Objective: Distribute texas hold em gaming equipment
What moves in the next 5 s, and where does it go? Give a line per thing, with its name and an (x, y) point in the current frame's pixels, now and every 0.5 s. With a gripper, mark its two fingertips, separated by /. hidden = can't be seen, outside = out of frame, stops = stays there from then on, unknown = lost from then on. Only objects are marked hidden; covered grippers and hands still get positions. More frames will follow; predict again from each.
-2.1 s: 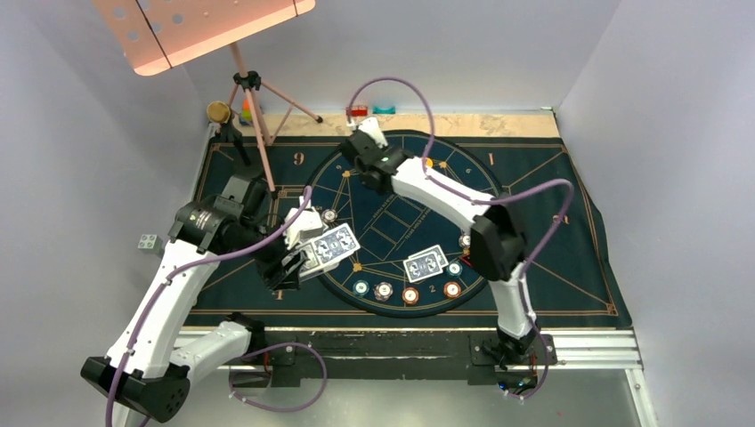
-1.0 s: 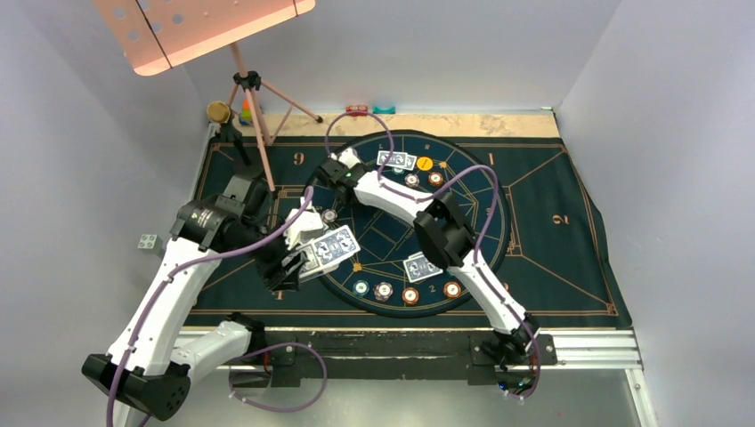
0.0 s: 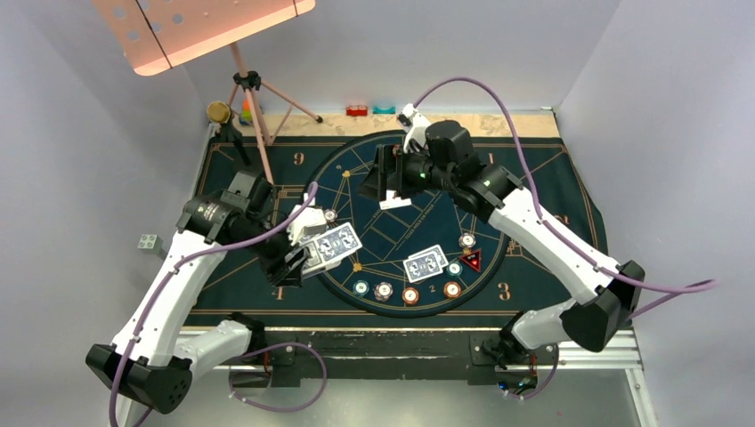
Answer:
red court playing card: (337, 243) (340, 242) (342, 240) (345, 238) (352, 231) (353, 225) (376, 200) (405, 180) (424, 198) (410, 206) (401, 205)
right gripper: (359, 192)/(372, 199) (353, 208)/(363, 214) (347, 223)/(355, 229) (345, 233)/(351, 238) (356, 225)/(359, 228) (359, 217)/(361, 219) (380, 195)/(382, 197) (404, 176)/(407, 178) (413, 195)/(417, 192) (391, 202)/(395, 200) (376, 206)/(384, 201)

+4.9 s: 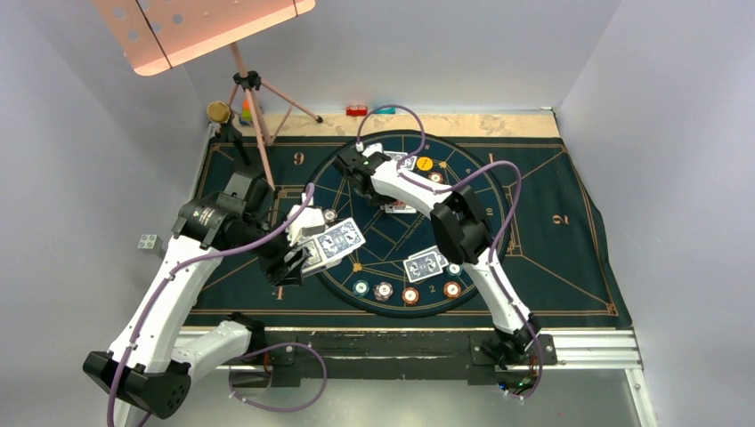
red hearts playing card: (341, 238) (341, 238) (341, 238) (341, 238) (341, 238) (343, 238) (350, 235) (353, 227) (353, 223) (355, 218) (380, 195)
right gripper: (377, 205)/(386, 201) (364, 208)/(373, 208) (350, 211)/(361, 215) (339, 216)/(350, 222) (336, 226)/(345, 231) (345, 232)/(349, 236) (353, 230)/(355, 232) (358, 221)/(361, 223) (360, 214)/(362, 216) (360, 209)/(362, 212) (383, 191)/(386, 193)

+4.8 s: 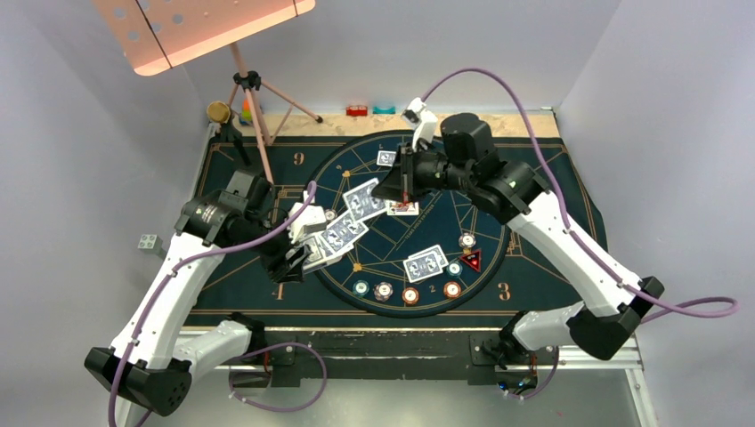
red hearts playing card: (366, 199) (409, 186) hidden hidden (401, 211) (395, 211) stops
right gripper: (370, 192)/(373, 195) (410, 189)/(414, 190) (395, 195)/(399, 192) (388, 202)/(391, 199) (380, 208)/(387, 204) (369, 211)/(387, 204) (365, 185)/(385, 184) (373, 187)/(391, 189) (375, 194)/(391, 197) (373, 187)/(389, 192) (371, 175)/(387, 182)

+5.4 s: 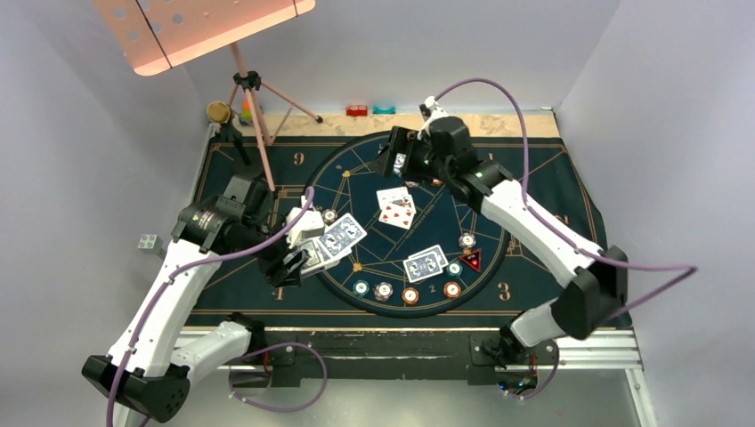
blue-backed playing card: (342, 235) (342, 236) (343, 239) (346, 241) (351, 236) (363, 224) (389, 218) (409, 218) (402, 217) (398, 218) (394, 220)
right gripper: (370, 166)/(386, 176) (338, 207)/(350, 216) (333, 229)/(341, 237) (344, 231)/(348, 236) (355, 225)/(357, 228) (367, 213)/(369, 215) (389, 207)/(391, 209) (403, 210)/(406, 210) (393, 212)/(396, 211) (385, 214)/(388, 212) (381, 215)/(384, 213)

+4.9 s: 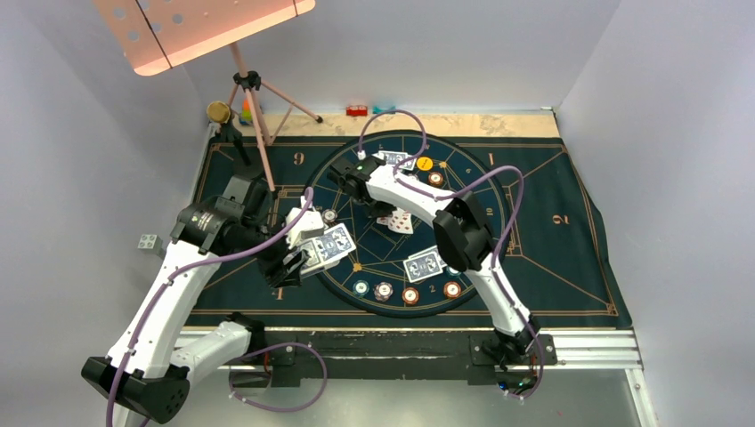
blue-backed playing card: (395, 221) (386, 212) (371, 216) (371, 231) stops
blue-backed playing card: (333, 243) (333, 243) (333, 243) (333, 243) (333, 243) (333, 243) (333, 243) (332, 240) (331, 236) (335, 230) (347, 217)
right gripper: (380, 216)/(383, 213) (388, 205)/(392, 208) (374, 207)/(377, 209) (377, 223)/(381, 226) (377, 206)/(386, 213) (366, 203)/(379, 211) (330, 238)/(339, 244) (330, 245)/(337, 248) (335, 240)/(338, 243) (342, 229)/(344, 231) (355, 214)/(357, 216)

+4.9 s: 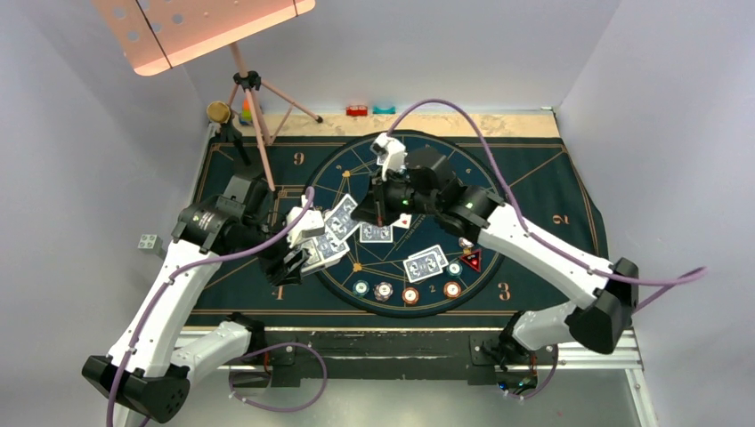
blue-backed playing card: (342, 218) (368, 211) (371, 234) (374, 235) (376, 236) (377, 237) (377, 237) (377, 237) (377, 237) hidden hidden
deck of blue-backed cards: (321, 252) (321, 252) (321, 252) (321, 252) (322, 251) (321, 251) (320, 250) (319, 245) (319, 244) (325, 254) (335, 267)
left gripper: (315, 254)/(316, 262) (315, 254)/(316, 262) (315, 254)/(316, 262) (315, 254)/(316, 262) (315, 254)/(316, 262) (315, 253)/(316, 261) (315, 250)/(316, 259) (313, 245)/(314, 254) (313, 244)/(314, 254) (307, 236)/(310, 252) (302, 228)/(304, 248)
right gripper: (350, 215)/(353, 217) (372, 209)/(375, 212) (371, 231)/(376, 232) (365, 232)/(375, 232) (358, 233)/(373, 231) (352, 235)/(370, 231) (352, 235)/(368, 232) (342, 227)/(356, 234) (324, 238)/(335, 244) (326, 250)/(335, 255) (334, 262)/(342, 266)

